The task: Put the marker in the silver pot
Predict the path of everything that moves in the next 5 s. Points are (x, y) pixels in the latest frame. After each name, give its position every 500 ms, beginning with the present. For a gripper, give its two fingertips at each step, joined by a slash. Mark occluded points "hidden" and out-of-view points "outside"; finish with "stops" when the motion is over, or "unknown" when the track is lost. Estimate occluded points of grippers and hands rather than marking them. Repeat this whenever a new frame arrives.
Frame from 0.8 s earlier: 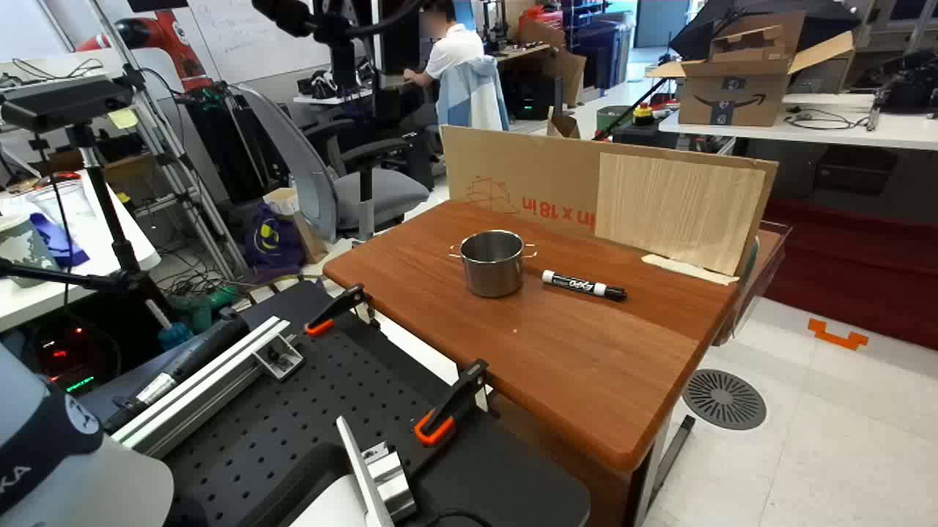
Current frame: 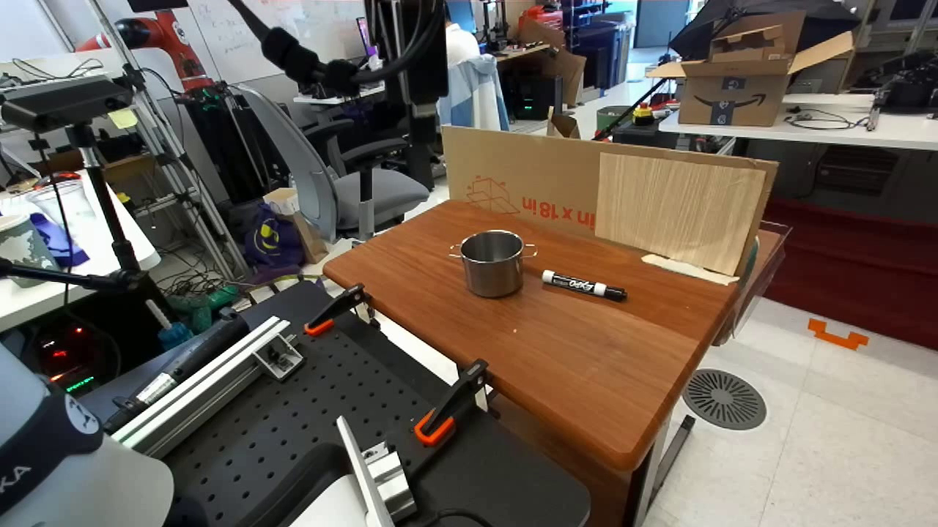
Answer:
black and white Expo marker: (585, 285) (585, 285) (585, 285) (585, 285) (585, 285) (585, 285) (585, 285) (585, 285) (584, 288) (586, 284) (598, 246)
gripper: (424, 143)/(400, 105) (471, 191)/(473, 136) (538, 228)/(553, 170) (583, 262)/(602, 213) (596, 279)/(615, 240) (603, 290)/(619, 257) (606, 307)/(620, 277) (609, 309)/(615, 291) (617, 307)/(619, 300) (617, 301)/(619, 294) (637, 253)/(638, 247)

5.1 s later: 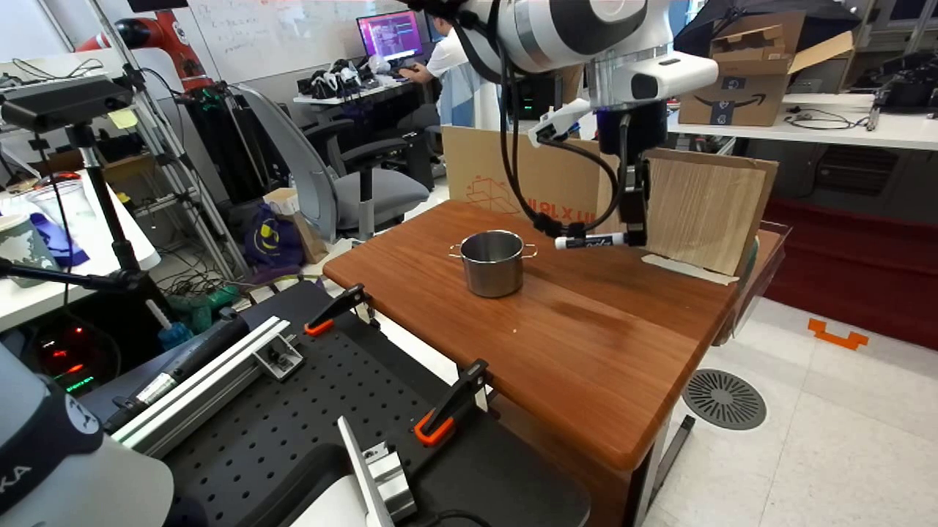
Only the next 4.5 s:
black and white Expo marker: (599, 240) (580, 210) (556, 206) (531, 209) (518, 220) (512, 231) (514, 240) (512, 245) (507, 245) (504, 244)
gripper: (639, 245)/(639, 240) (622, 200)/(622, 196) (599, 184)/(599, 181) (569, 193)/(569, 191) (557, 203)/(556, 202) (547, 212)/(547, 211) (551, 222)/(550, 222) (544, 223)/(543, 223) stops

